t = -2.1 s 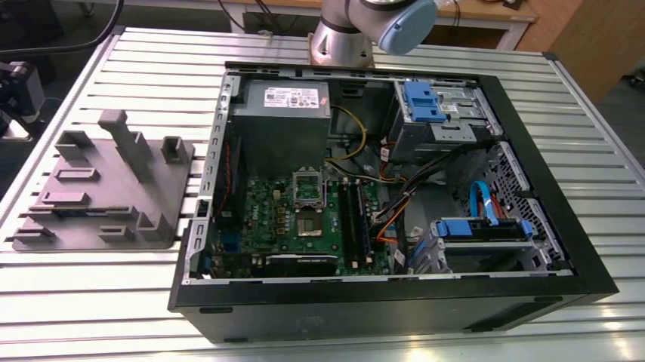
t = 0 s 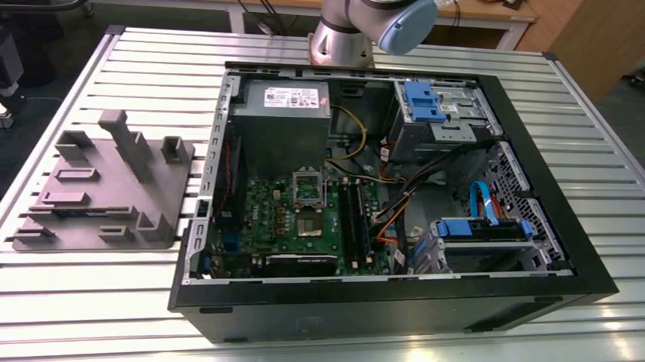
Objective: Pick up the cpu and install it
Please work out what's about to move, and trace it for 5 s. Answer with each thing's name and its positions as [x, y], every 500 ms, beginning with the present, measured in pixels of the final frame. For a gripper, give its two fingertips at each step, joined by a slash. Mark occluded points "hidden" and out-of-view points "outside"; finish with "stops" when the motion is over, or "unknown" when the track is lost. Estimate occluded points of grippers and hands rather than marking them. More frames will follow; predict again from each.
square silver CPU chip: [0, 109] [0, 106] [0, 104] [0, 104] [5, 104] [15, 104] [26, 105] [38, 105] [50, 105] [63, 105] [75, 105]
gripper: [21, 122]/outside [17, 118]/outside [17, 118]/outside [22, 118]/outside [31, 118]/outside [42, 118]/[9, 118] [53, 118]/[20, 118] [64, 118]/[31, 118] [75, 118]/[43, 118] [86, 118]/[54, 118] [98, 118]/[66, 118]

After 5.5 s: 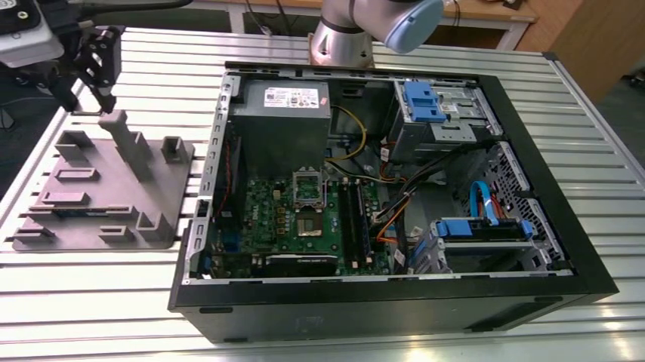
square silver CPU chip: [88, 105] [95, 105] [97, 104] [97, 104] [97, 102] [97, 101] [97, 100] [104, 100] [115, 100] [128, 100] [141, 101]
gripper: [110, 118]/[78, 118] [119, 117]/[87, 118] [119, 117]/[88, 118] [119, 116]/[87, 117] [117, 112]/[84, 113] [116, 112]/[84, 112] [118, 111]/[85, 112] [126, 111]/[93, 112] [136, 111]/[104, 112] [148, 111]/[116, 112] [161, 111]/[129, 112]

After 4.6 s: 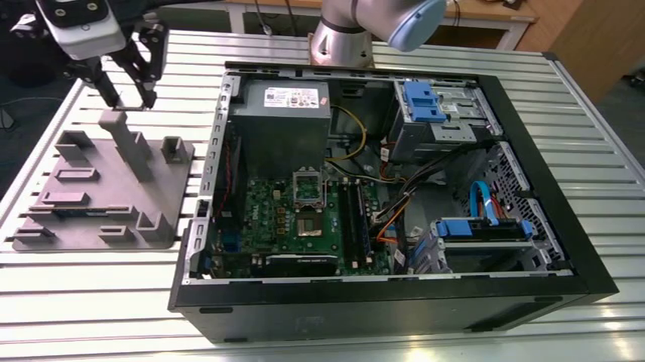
square silver CPU chip: [130, 101] [144, 101] [158, 101] [171, 102] [185, 102] [200, 103] [216, 103] [232, 103] [248, 104] [264, 105] [279, 105]
gripper: [150, 111]/[118, 112] [163, 111]/[131, 112] [177, 111]/[145, 112] [190, 111]/[159, 112] [204, 111]/[173, 112] [219, 111]/[187, 112] [234, 111]/[203, 112] [249, 111]/[219, 112] [266, 111]/[235, 112] [282, 111]/[252, 112] [297, 111]/[267, 112]

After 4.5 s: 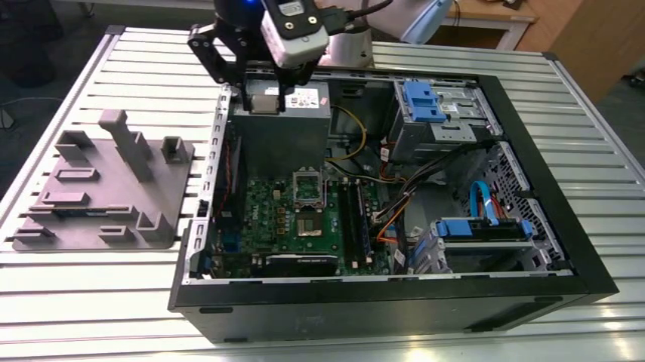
square silver CPU chip: [264, 105] [279, 105] [293, 106] [300, 106] [304, 106] [305, 108] [305, 112] [305, 117] [305, 123] [304, 130] [304, 136]
gripper: [282, 111]/[252, 112] [297, 111]/[267, 112] [311, 111]/[281, 112] [321, 111]/[291, 112] [322, 111]/[292, 112] [322, 114]/[292, 114] [322, 118]/[292, 118] [322, 123]/[292, 123] [322, 128]/[292, 128] [322, 134]/[292, 135] [322, 143]/[292, 144]

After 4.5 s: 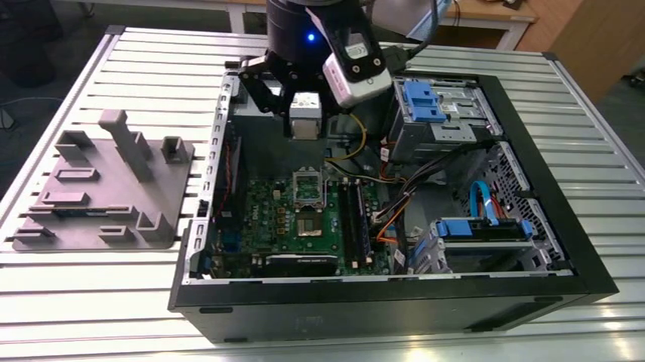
square silver CPU chip: [304, 130] [304, 136] [304, 143] [304, 150] [303, 155] [303, 157] [303, 160] [303, 162] [302, 164] [302, 167] [302, 169]
gripper: [322, 134]/[292, 135] [322, 143]/[292, 144] [322, 152]/[292, 153] [322, 160]/[293, 160] [322, 162]/[293, 162] [322, 163]/[293, 163] [322, 164]/[293, 164] [322, 166]/[292, 167] [321, 170]/[292, 171] [321, 176]/[292, 177] [321, 181]/[292, 182]

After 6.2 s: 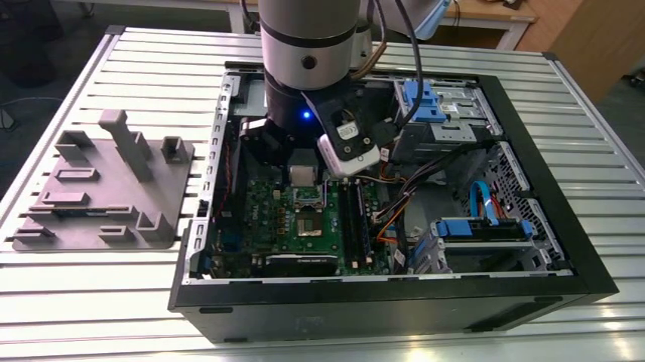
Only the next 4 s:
square silver CPU chip: [302, 176] [302, 178] [302, 183] [303, 189] [303, 195] [305, 197] [306, 199] stops
gripper: [321, 183]/[292, 183] [321, 184]/[292, 185] [321, 189]/[292, 190] [321, 195]/[292, 196] [322, 202]/[294, 202] [323, 203]/[295, 203] [324, 203]/[296, 204] [324, 206]/[296, 206] [326, 209]/[298, 209]

